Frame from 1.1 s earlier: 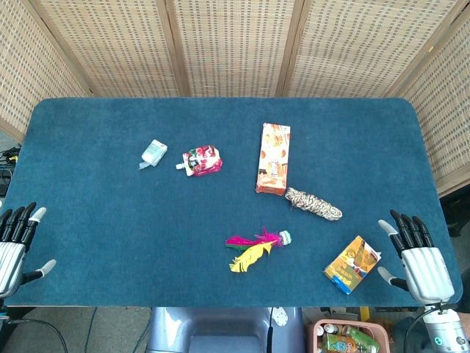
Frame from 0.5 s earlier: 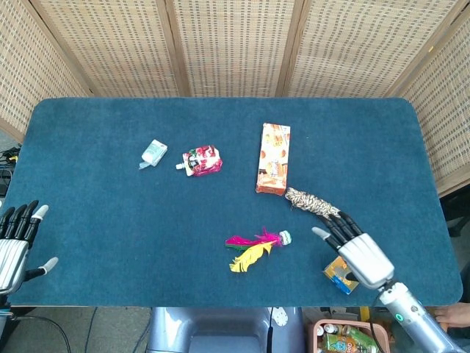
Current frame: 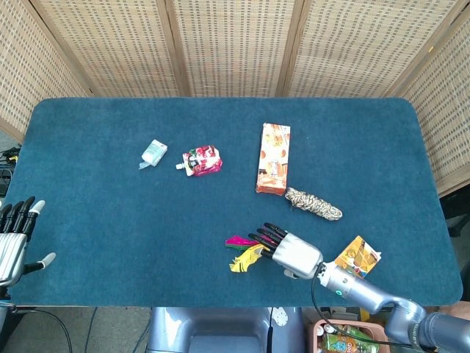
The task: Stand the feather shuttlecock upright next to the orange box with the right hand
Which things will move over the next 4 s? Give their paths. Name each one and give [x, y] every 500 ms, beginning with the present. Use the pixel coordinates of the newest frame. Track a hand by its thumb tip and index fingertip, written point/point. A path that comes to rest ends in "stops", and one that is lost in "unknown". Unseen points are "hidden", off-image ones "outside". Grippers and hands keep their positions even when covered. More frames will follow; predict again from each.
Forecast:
feather shuttlecock: [257, 247] [257, 247] [257, 247] [255, 245] [247, 231] [255, 218] [268, 215] [277, 222] [281, 229]
right robot hand: [285, 271]/[259, 252] [267, 265]/[244, 251] [256, 256]/[243, 247] [251, 250]/[242, 244] [249, 234]/[243, 227] [261, 224]/[257, 215] [278, 223]/[275, 209] [288, 229]/[282, 205] [292, 238]/[282, 204]

